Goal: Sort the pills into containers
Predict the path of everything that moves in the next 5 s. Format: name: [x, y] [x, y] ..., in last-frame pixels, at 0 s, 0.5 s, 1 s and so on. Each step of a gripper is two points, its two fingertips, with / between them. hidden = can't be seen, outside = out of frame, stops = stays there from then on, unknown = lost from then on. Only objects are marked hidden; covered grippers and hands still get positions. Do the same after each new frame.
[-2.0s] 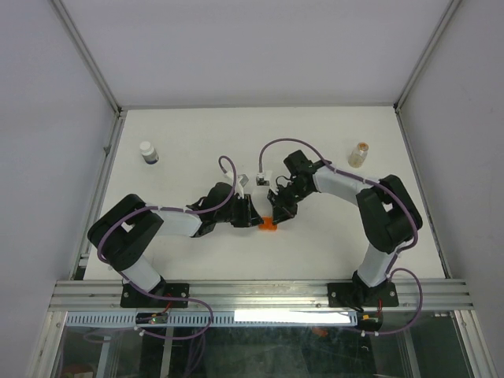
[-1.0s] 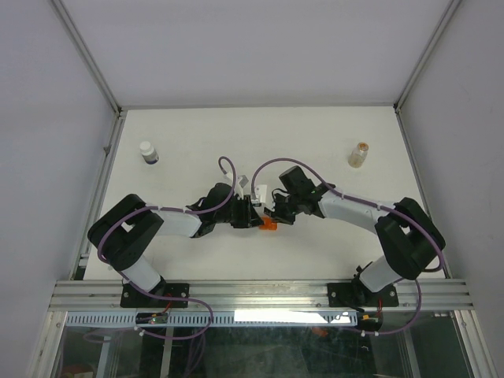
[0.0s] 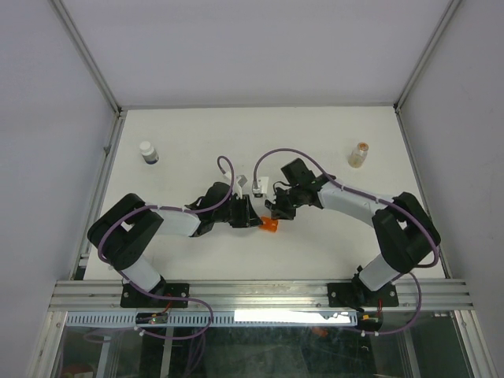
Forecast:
robot's left gripper: [258, 223]/[262, 223] [258, 223]/[262, 223] [257, 222]/[262, 222] [247, 225]/[254, 232] [238, 213]/[250, 231] [237, 209]/[248, 230] [239, 211]/[249, 232] [239, 217]/[248, 230] [232, 210]/[243, 222] stops
robot's right gripper: [271, 218]/[271, 218] [272, 225]/[272, 224] [273, 225]/[273, 218] [269, 228]/[270, 209] [263, 222]/[267, 203] [263, 219]/[266, 198] [262, 218]/[263, 196] [261, 229]/[263, 208] [262, 232]/[264, 215] [261, 231]/[263, 218] [258, 226]/[261, 217]

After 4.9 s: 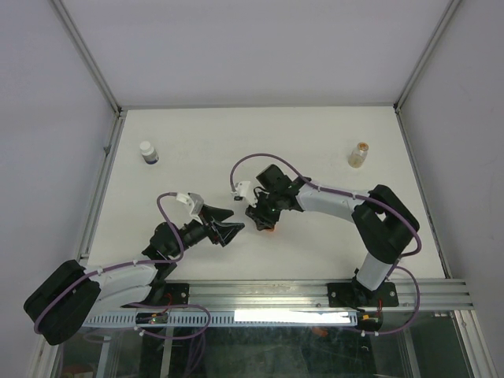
orange pill box: [268, 224] [267, 210] [266, 204] [265, 203] [264, 201] [262, 200] [261, 198] [262, 198] stops
robot's left gripper: [233, 211]/[243, 223] [240, 215]/[247, 217] [250, 215]/[259, 210] [257, 214]/[268, 208] [265, 206]/[270, 203] [264, 206]/[268, 204] [262, 206]/[266, 205] [262, 208]/[266, 207] [264, 209]/[267, 208] stops
robot's right gripper: [259, 227]/[261, 218] [257, 206]/[262, 200] [257, 198]/[262, 194] [255, 199]/[260, 195] [255, 198]/[260, 194] [256, 197]/[260, 193] [260, 195]/[263, 192] [270, 189]/[275, 185] [270, 193]/[272, 190] stops

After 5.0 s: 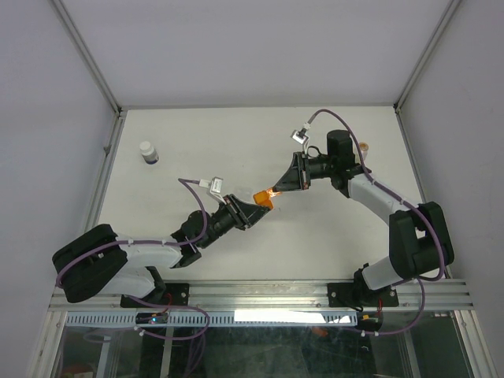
orange pill box: [265, 198] [265, 201] [273, 205] [281, 226] [278, 226] [278, 225] stops
robot's left gripper: [266, 207]/[269, 207] [260, 210]/[270, 209] [237, 208]/[250, 214] [233, 214]/[247, 221] [234, 215]/[248, 222] [233, 213]/[247, 222] [230, 202]/[249, 212] [213, 189]/[237, 197] [205, 194]/[230, 199] [205, 195]/[230, 200] [179, 159]/[201, 152]
robot's right gripper: [272, 189]/[272, 189] [273, 192]/[273, 192] [279, 196]/[280, 196] [281, 215]/[281, 215] [277, 216]/[278, 212] [281, 213]/[281, 204] [284, 237]/[282, 228] [285, 245]/[284, 243] [281, 243]/[281, 243] [283, 236]/[282, 235] [278, 205]/[280, 179]

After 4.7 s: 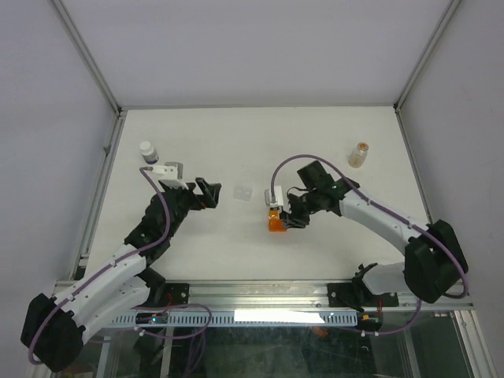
white-capped pill bottle: [149, 153] [149, 153] [149, 153] [150, 153] [155, 155] [161, 157] [218, 174] [265, 194] [279, 201] [284, 202] [284, 204]
robot's left gripper: [195, 184]/[219, 184] [154, 145]/[177, 133] [133, 149]/[156, 137] [141, 159]/[161, 150] [144, 153]/[156, 148] [149, 153]/[159, 148] [218, 163]/[226, 162] [263, 198]/[269, 197] [273, 202]/[280, 200] [278, 201]/[283, 198] [276, 203]/[283, 202]
robot's right gripper: [282, 228]/[281, 220] [275, 190]/[279, 163] [279, 198]/[282, 177] [279, 199]/[282, 177] [279, 199]/[282, 177] [279, 200]/[281, 178] [287, 216]/[283, 185] [289, 219]/[286, 185] [279, 219]/[278, 190] [274, 212]/[274, 195] [275, 214]/[274, 198]

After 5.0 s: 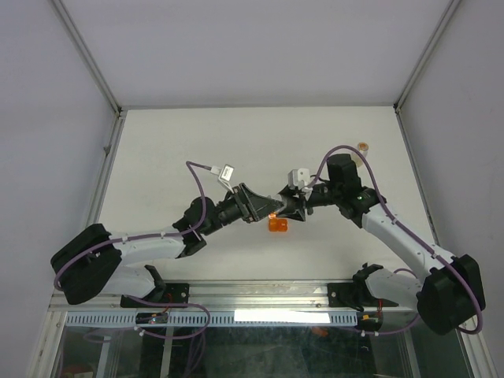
white-capped pill bottle: [283, 204] [286, 208] [288, 211] stops
robot's left gripper: [275, 203]/[282, 202] [253, 191]/[264, 224] [274, 201]/[278, 230] [281, 204]/[282, 223] [283, 207]/[284, 221] [284, 208]/[284, 221] [282, 206]/[283, 219] [280, 203]/[281, 216] [265, 193]/[272, 228] [273, 195]/[277, 222] [277, 200]/[278, 223]
robot's right gripper: [276, 214]/[275, 198] [282, 217]/[279, 202] [284, 223]/[281, 207] [285, 225]/[281, 210] [286, 227]/[281, 211] [285, 229]/[280, 209] [283, 227]/[278, 205] [282, 224]/[279, 207] [283, 224]/[280, 209] stops

